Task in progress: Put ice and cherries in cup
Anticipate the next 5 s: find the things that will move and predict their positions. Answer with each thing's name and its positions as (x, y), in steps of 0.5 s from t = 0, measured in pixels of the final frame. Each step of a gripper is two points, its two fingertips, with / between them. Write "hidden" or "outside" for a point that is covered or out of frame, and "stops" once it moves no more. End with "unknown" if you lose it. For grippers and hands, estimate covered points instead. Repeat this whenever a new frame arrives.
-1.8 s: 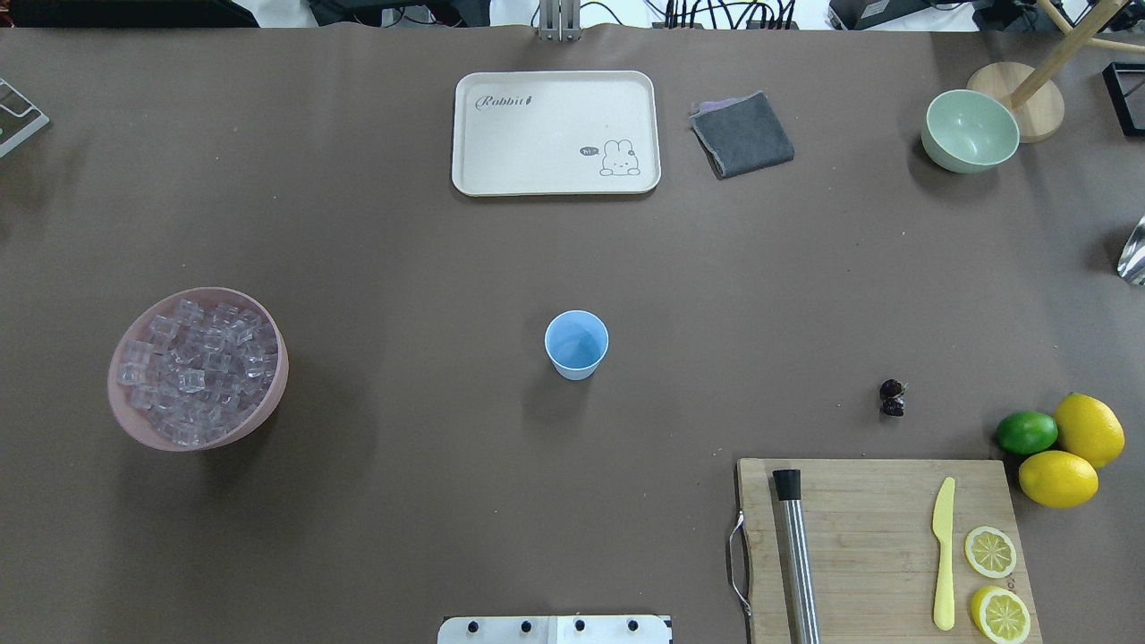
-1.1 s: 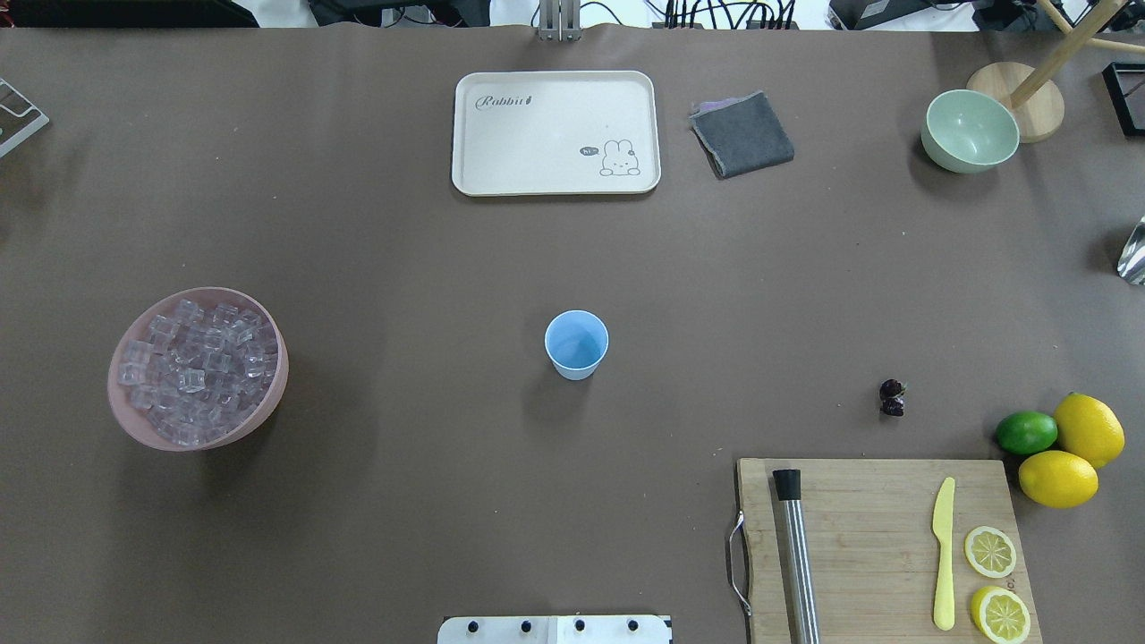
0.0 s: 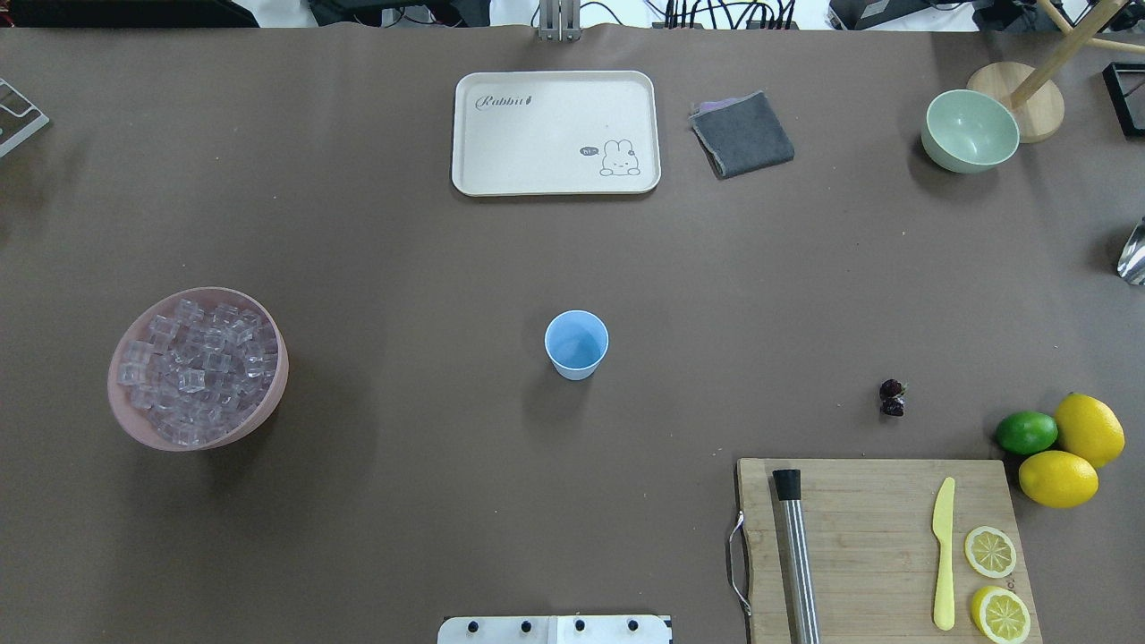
clear ice cube: (190, 381) (190, 381) (190, 381) (190, 381) (190, 381) (190, 381) (190, 381) (190, 381) (190, 381) (190, 381) (211, 368)
robot's left gripper: outside outside outside outside (45, 264)/(97, 305) (147, 309)/(184, 350) (167, 332)/(190, 364) (178, 348)/(198, 377) (180, 358)/(200, 386) (186, 371)/(204, 399) (190, 373)/(205, 396)

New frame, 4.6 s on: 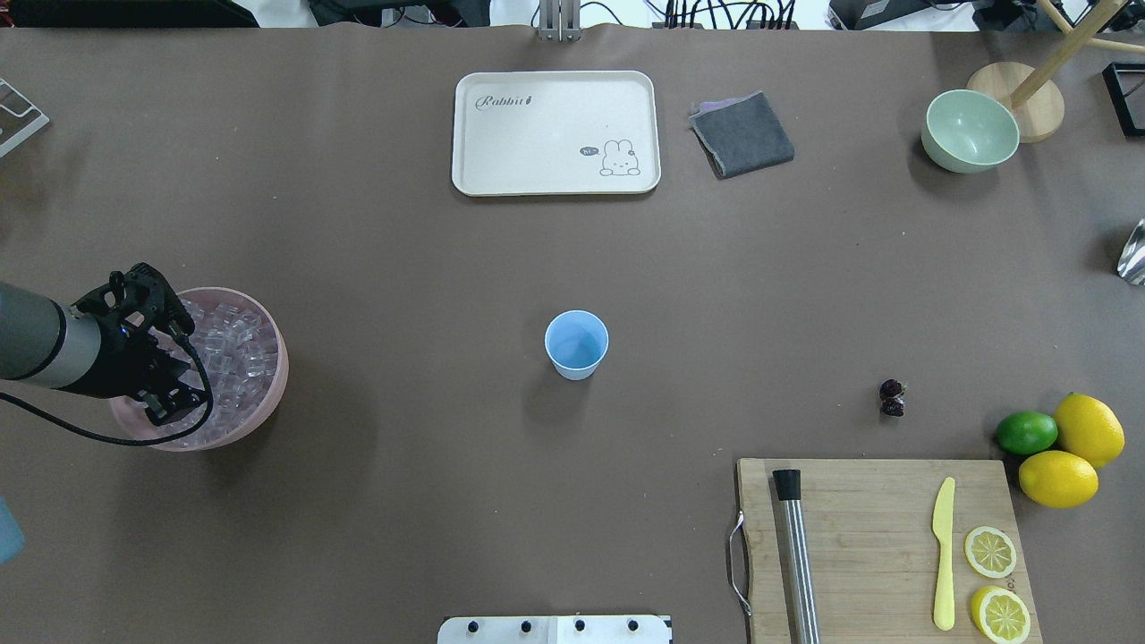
clear ice cube: (190, 381) (213, 367) (237, 353) (260, 339) (408, 324) (558, 309) (610, 308) (610, 310) (576, 356) stops
robot's left gripper: (186, 371)/(204, 399) (190, 373)/(204, 396) (190, 369)/(203, 388) (252, 336)/(266, 353) (421, 312)/(441, 325) (537, 307)/(561, 317) (577, 307)/(601, 316) (578, 302)/(603, 312) (562, 296)/(613, 316) (492, 277)/(558, 302) (326, 256)/(383, 288)

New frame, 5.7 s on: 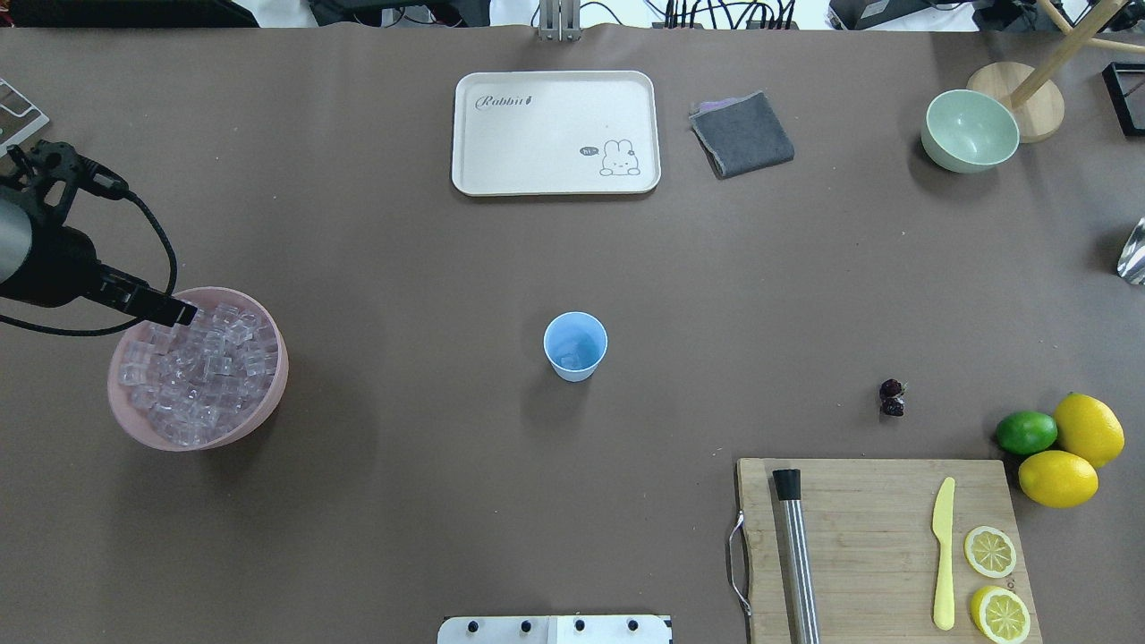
clear ice cube: (234, 351) (234, 351) (234, 351) (234, 351) (234, 351) (234, 351) (234, 351) (234, 351) (234, 351) (237, 348) (251, 332)
robot's left gripper: (136, 287)/(193, 315) (122, 294)/(181, 323) (128, 304)/(186, 330) (168, 321)/(222, 344) (186, 324)/(236, 345) (190, 321)/(248, 341) (197, 321)/(257, 335) (197, 323)/(256, 336) (203, 331)/(258, 341) (212, 339)/(247, 345) (224, 342)/(239, 345)

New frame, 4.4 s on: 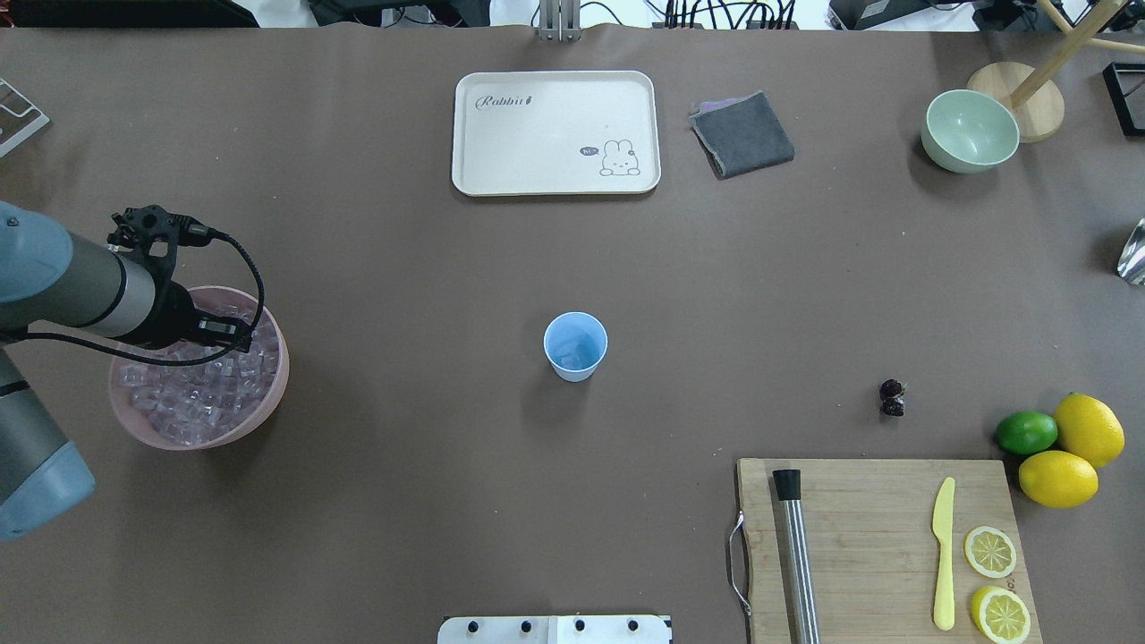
clear ice cube: (234, 351) (249, 335) (264, 319) (278, 303) (412, 307) (526, 338) hidden hidden (574, 349) stops
robot's left gripper: (208, 338)/(250, 345) (223, 342)/(239, 345) (219, 331)/(234, 334) (272, 295)/(287, 296) (413, 297)/(429, 297) (521, 328)/(538, 328) (571, 355)/(588, 355) (559, 333)/(591, 333) (506, 319)/(553, 320) (361, 334)/(413, 338) (271, 341)/(324, 335)

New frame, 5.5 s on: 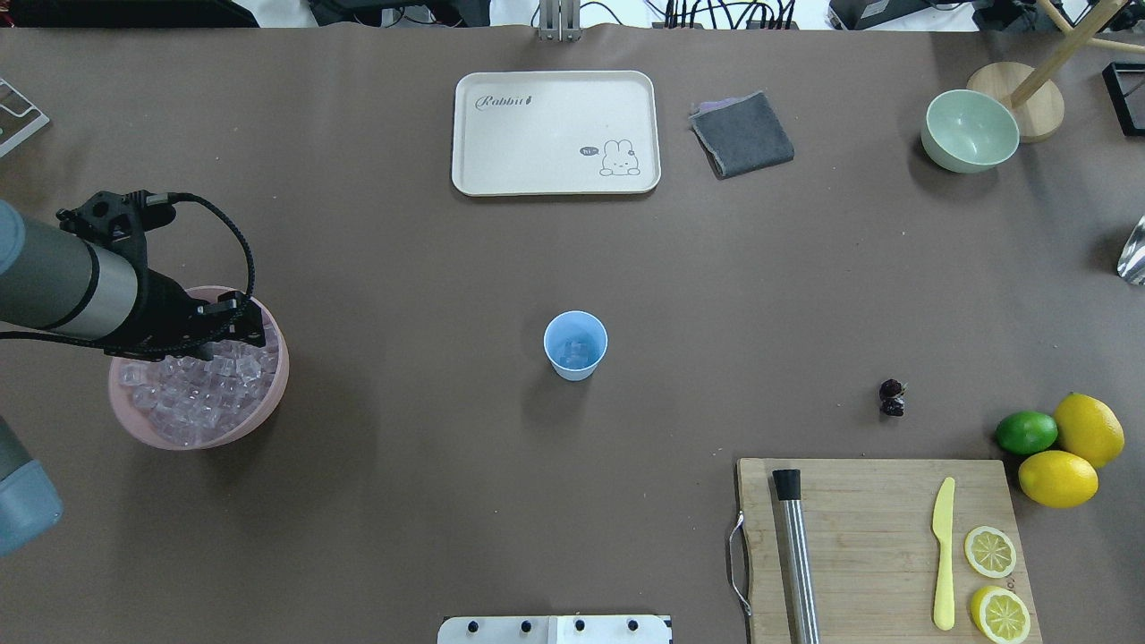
clear ice cube: (247, 367) (247, 367) (247, 367) (247, 367) (247, 367) (247, 367) (245, 371) (254, 372) (342, 353) (452, 340) (557, 332)
robot's left gripper: (214, 351)/(262, 339) (195, 358)/(244, 345) (209, 357)/(257, 342) (218, 355)/(262, 341) (222, 361)/(263, 347) (229, 377)/(268, 363) (236, 378)/(254, 372) (241, 375)/(257, 370) (291, 359)/(306, 354) (449, 340)/(464, 333) (554, 333)/(568, 325)
robot's right gripper: outside outside outside outside outside outside outside outside (1140, 261)/outside (1019, 227)/(1068, 215) (945, 251)/(999, 237)

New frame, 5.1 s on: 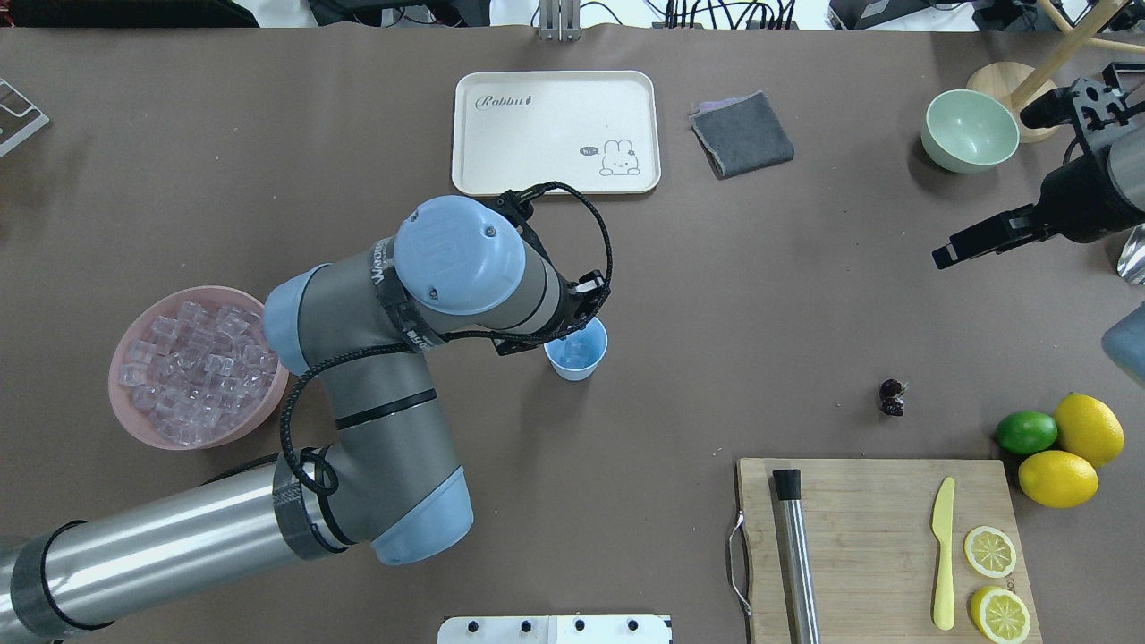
pair of dark cherries: (891, 397) (891, 397) (891, 397) (890, 399) (889, 400) (889, 402) (877, 389) (792, 344) (687, 304) (588, 304) (558, 310)
robot's left gripper: (563, 331)/(577, 323) (564, 322)/(607, 301) (545, 300)/(610, 271) (543, 296)/(608, 266) (541, 295)/(606, 265) (502, 260)/(566, 233) (351, 253)/(420, 240) (202, 266)/(272, 267) (84, 279)/(155, 287) (14, 286)/(82, 295) outside/(42, 293)
robot's right gripper: (936, 260)/(990, 246) (892, 305)/(948, 288) (879, 367)/(931, 350) (879, 383)/(922, 368) (889, 389)/(915, 380) (903, 388)/(903, 388) (894, 377)/(894, 377) (818, 326)/(819, 326) (689, 282)/(690, 282) (566, 277)/(567, 277) (567, 293)/(568, 293)

